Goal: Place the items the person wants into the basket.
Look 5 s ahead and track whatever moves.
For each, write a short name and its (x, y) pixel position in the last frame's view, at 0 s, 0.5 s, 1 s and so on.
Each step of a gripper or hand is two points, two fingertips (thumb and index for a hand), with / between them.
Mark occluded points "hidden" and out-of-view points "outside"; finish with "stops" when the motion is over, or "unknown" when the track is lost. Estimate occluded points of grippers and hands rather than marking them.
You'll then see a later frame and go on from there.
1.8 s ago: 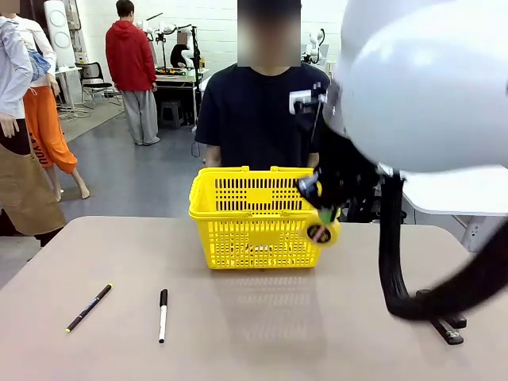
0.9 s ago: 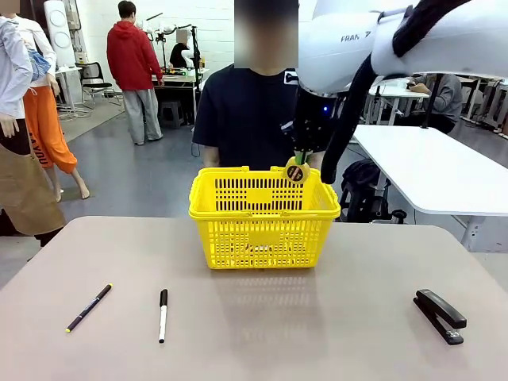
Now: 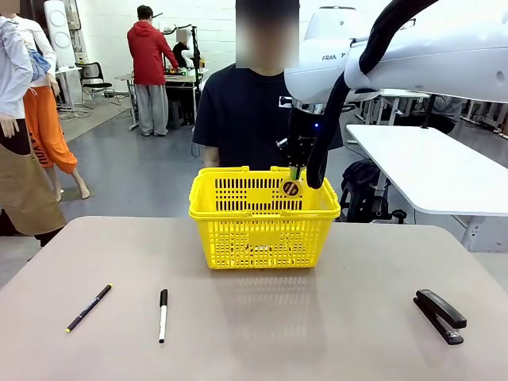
yellow tape measure: (292, 187) (294, 202) (286, 257) stops
robot's right gripper: (294, 178)/(293, 178) (297, 195)/(295, 195) (301, 197)/(287, 198) (311, 179)/(282, 181) (402, 187)/(373, 187) (460, 243)/(432, 246) (461, 244)/(432, 247) outside outside outside outside

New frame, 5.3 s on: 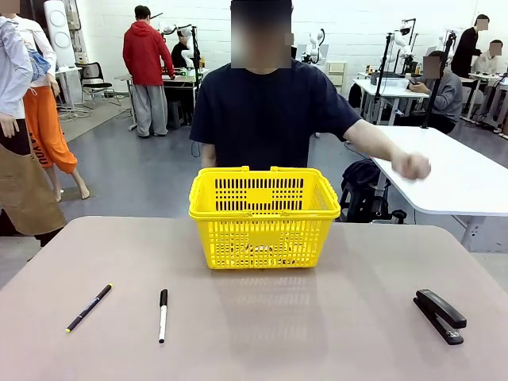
human hand: (405, 174)/(416, 176) (391, 233)/(406, 254) (391, 232)/(409, 254) (390, 231)/(409, 252) (393, 233)/(410, 255) (396, 235)/(413, 258) (400, 238)/(415, 262) stops
robot's right gripper: outside outside outside outside (482, 258)/(461, 270) (467, 263)/(441, 276) (459, 279)/(431, 291) (452, 286)/(425, 297) (448, 296)/(422, 308) (449, 298)/(423, 310) (445, 301)/(426, 311)

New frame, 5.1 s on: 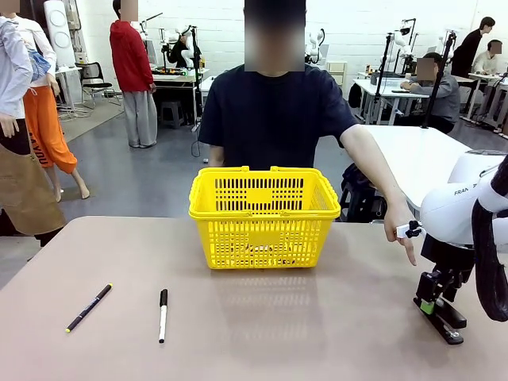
black stapler: (441, 316) (444, 313) (444, 308) (440, 253) (429, 226) (417, 218) (341, 160) (265, 170) (269, 194) (273, 215) (266, 254)
human hand: (400, 240)/(415, 266) (400, 240)/(415, 264) (401, 240)/(416, 264) (382, 230)/(391, 242) (341, 213)/(348, 217) outside outside outside outside outside outside
robot's right gripper: (441, 305)/(429, 310) (438, 306)/(429, 311) (436, 303)/(428, 307) (433, 247)/(425, 254) (419, 221)/(410, 227) (422, 222)/(413, 228) (328, 158)/(326, 166) (256, 170)/(258, 177) (261, 193)/(262, 200) (262, 212)/(264, 221) (260, 205)/(263, 218)

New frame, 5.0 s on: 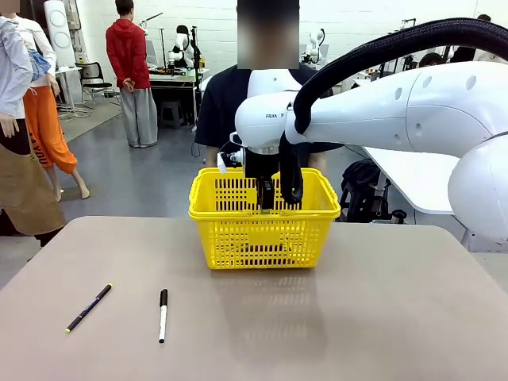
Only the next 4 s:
robot's right gripper: (260, 205)/(263, 218) (259, 198)/(263, 216) (322, 137)/(309, 156) outside/(495, 196) outside outside outside outside outside

